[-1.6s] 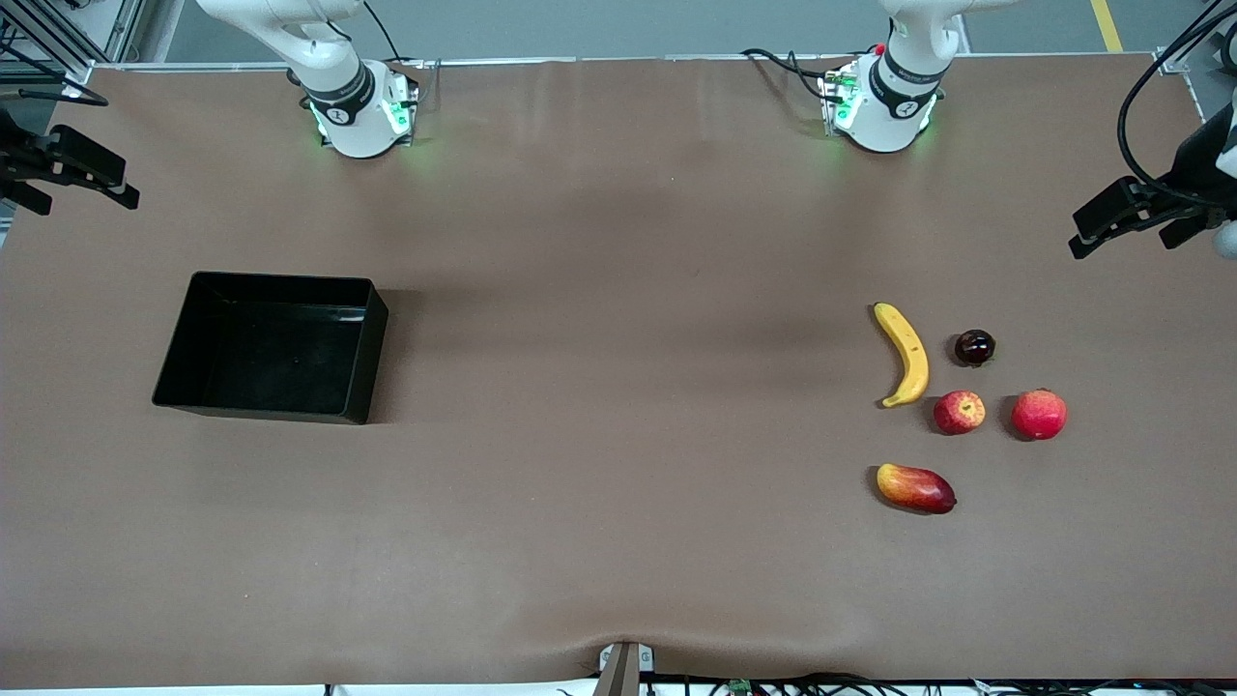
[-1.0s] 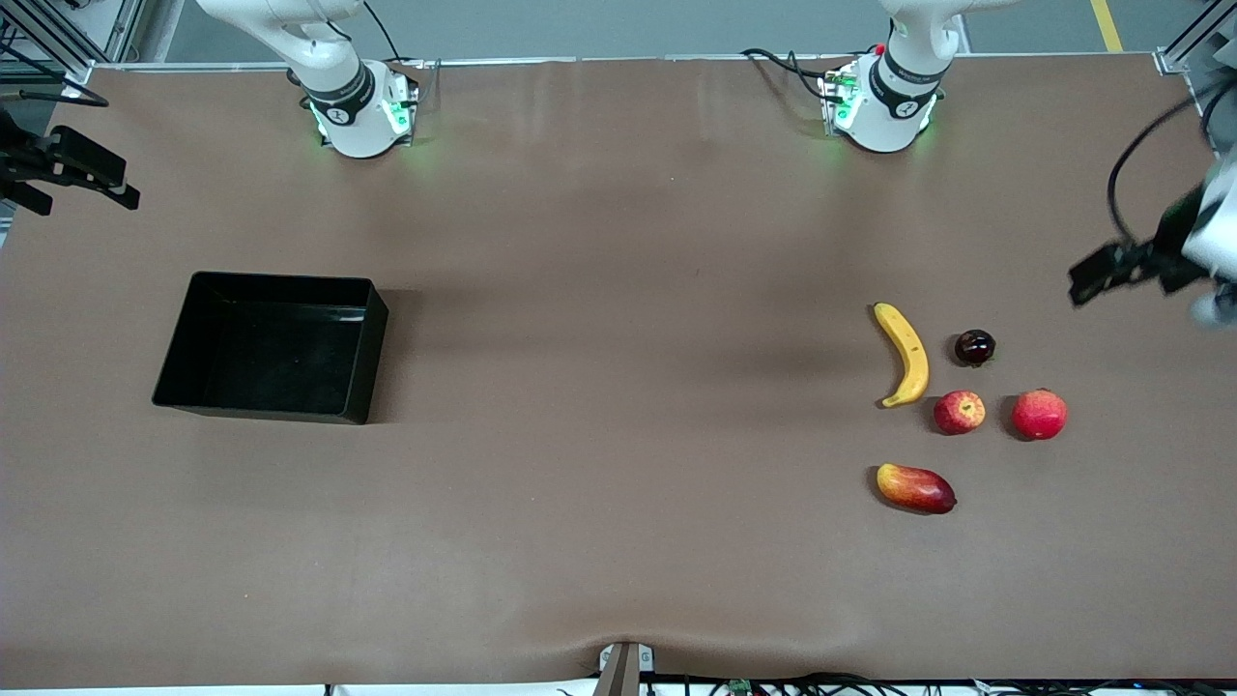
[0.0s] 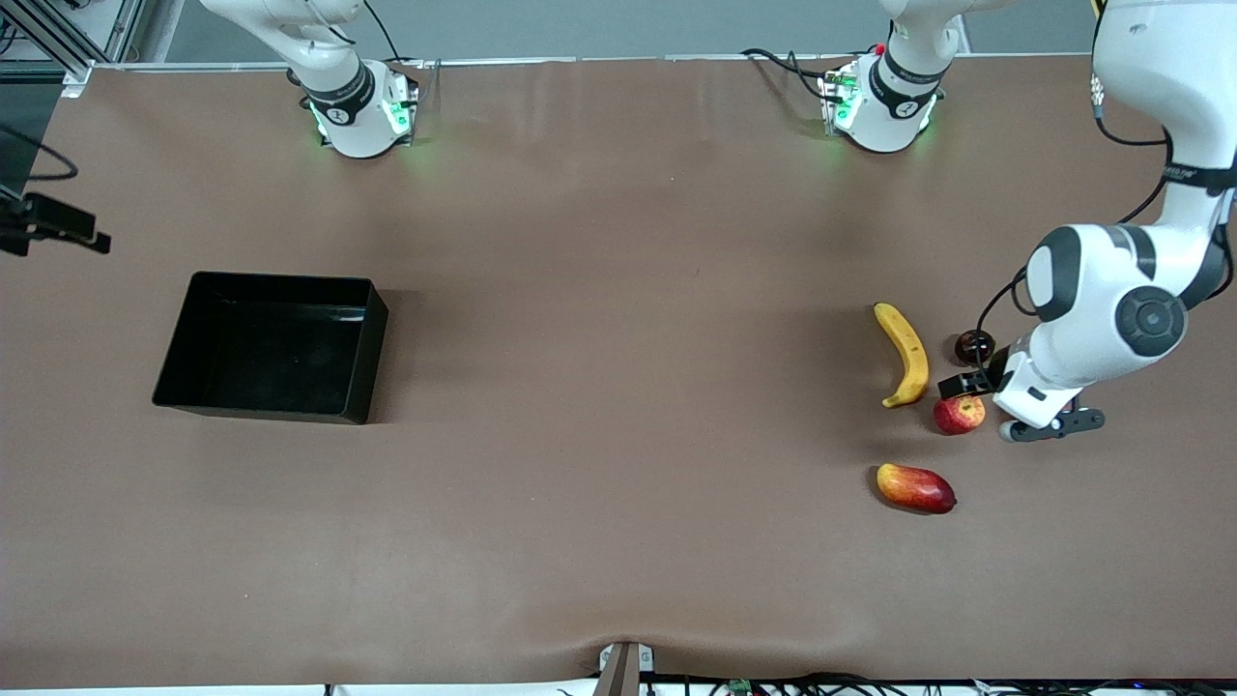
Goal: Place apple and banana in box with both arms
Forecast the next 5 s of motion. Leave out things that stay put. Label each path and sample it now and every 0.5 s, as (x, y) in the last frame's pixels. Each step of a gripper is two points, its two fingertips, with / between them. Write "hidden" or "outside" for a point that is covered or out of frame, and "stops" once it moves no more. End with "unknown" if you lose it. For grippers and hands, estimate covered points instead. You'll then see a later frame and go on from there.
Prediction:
black box: (273, 346) (273, 346) (273, 346) (273, 346) (273, 343) (365, 341) (477, 340) (590, 339) (625, 340) (641, 342) (657, 344)
red-yellow apple: (959, 412) (959, 412) (959, 412) (959, 416) (980, 417) (972, 411) (958, 402) (944, 394) (931, 385) (918, 375) (906, 366)
robot's left gripper: (947, 396)/(1000, 386) (929, 405)/(979, 397) (937, 405)/(989, 398) (943, 417)/(977, 411) (959, 422)/(995, 415) (955, 398)/(995, 387) (925, 391)/(965, 378) (922, 390)/(961, 377) (911, 386)/(951, 373) (901, 373)/(942, 360) (890, 365)/(932, 352)
robot's right gripper: (29, 249)/(105, 246) (59, 320)/(126, 315) (113, 338)/(166, 332) (177, 326)/(198, 324) (183, 326)/(186, 326) (208, 318)/(210, 318) (340, 315)/(344, 315) (500, 312)/(503, 313) (557, 316)/(560, 317) (564, 325)/(587, 325) (469, 335)/(528, 343)

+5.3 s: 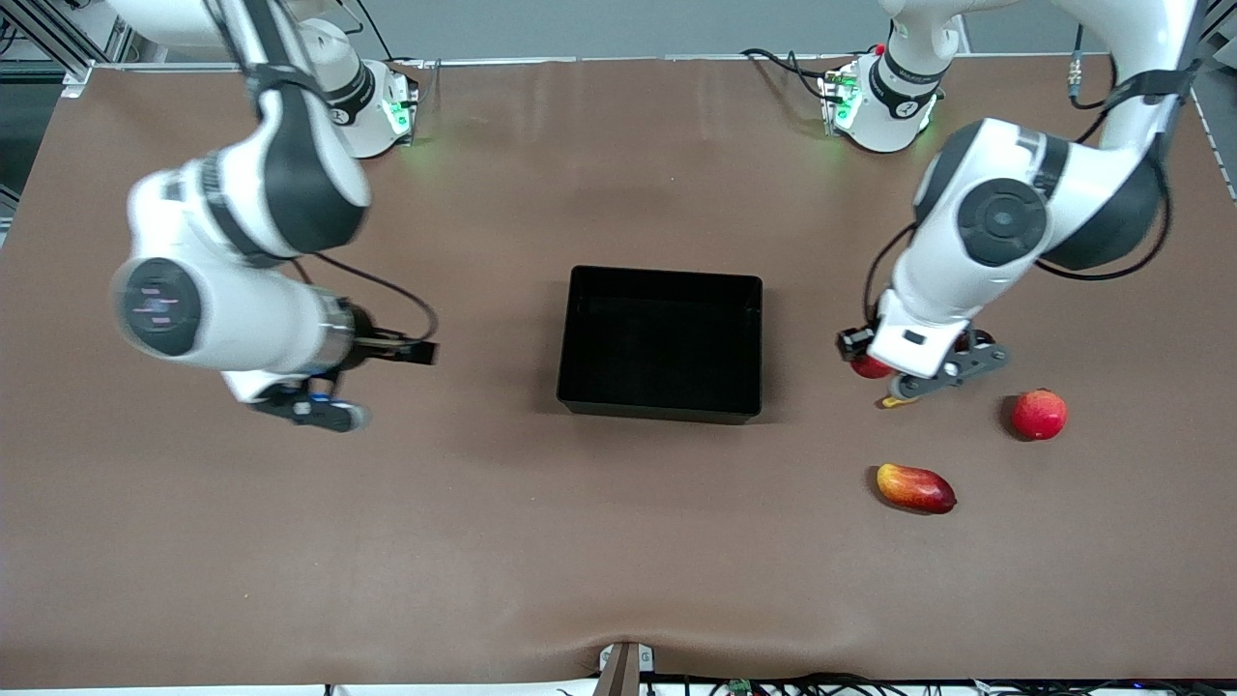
red-yellow apple: (872, 358) (770, 351) hidden hidden (707, 336) stops
yellow banana: (904, 354) (904, 354) (904, 354) (904, 354) (904, 354) (904, 354) (904, 354) (891, 366) (864, 359) (831, 348) (751, 349)
robot's left gripper: (855, 356)/(896, 341) (756, 346)/(792, 331) (688, 342)/(720, 328) (688, 346)/(724, 331) (767, 390)/(821, 368) (909, 404)/(962, 379) (902, 395)/(946, 372) (892, 384)/(920, 371) (878, 382)/(898, 374) (848, 365)/(871, 355) (754, 357)/(777, 347)
robot's right gripper: (369, 338)/(431, 352) (235, 291)/(303, 301) (88, 286)/(158, 295) (33, 208)/(109, 212) (54, 214)/(130, 216) (39, 222)/(116, 225) (53, 223)/(133, 224) (39, 220)/(120, 222) stops

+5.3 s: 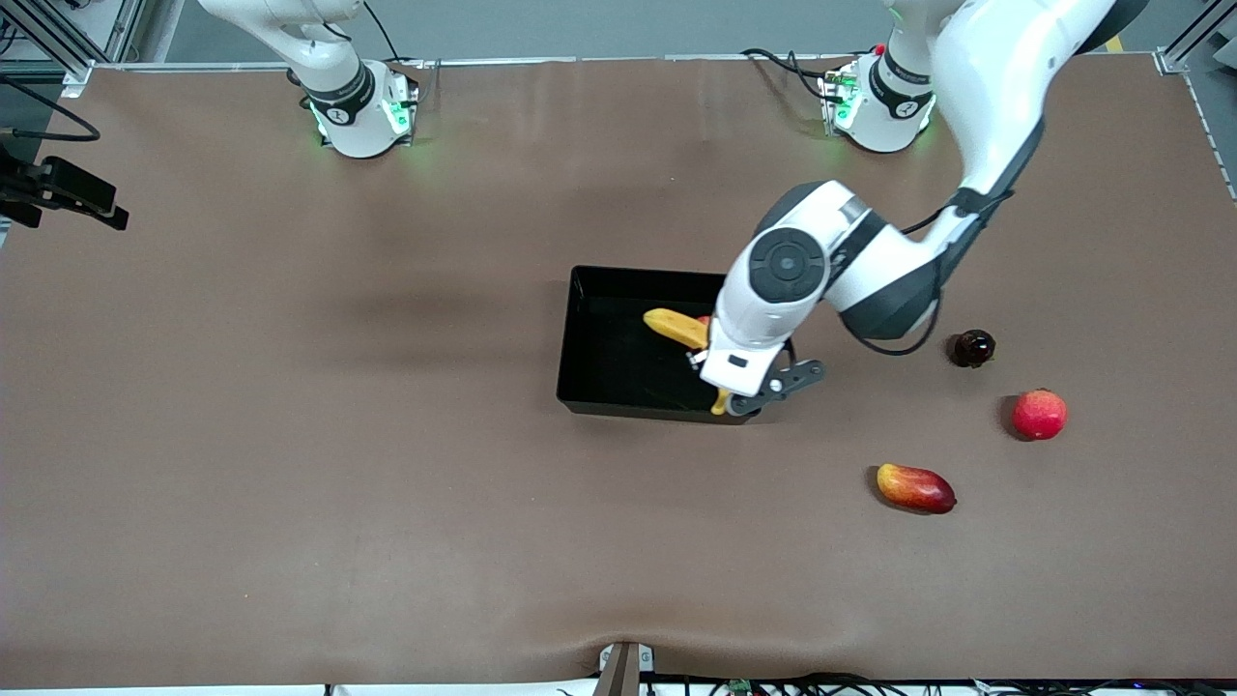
yellow banana: (698, 350) (674, 353) (661, 352) stops
robot's left gripper: (713, 366)/(735, 356) (688, 366)/(709, 357) (666, 363)/(686, 356) (664, 362)/(684, 354) (663, 366)/(691, 355) (718, 390)/(775, 363) (880, 366)/(951, 343) (1026, 320)/(1104, 300) (1100, 271)/(1187, 256) (1061, 222)/(1144, 210) (1052, 210)/(1134, 196)

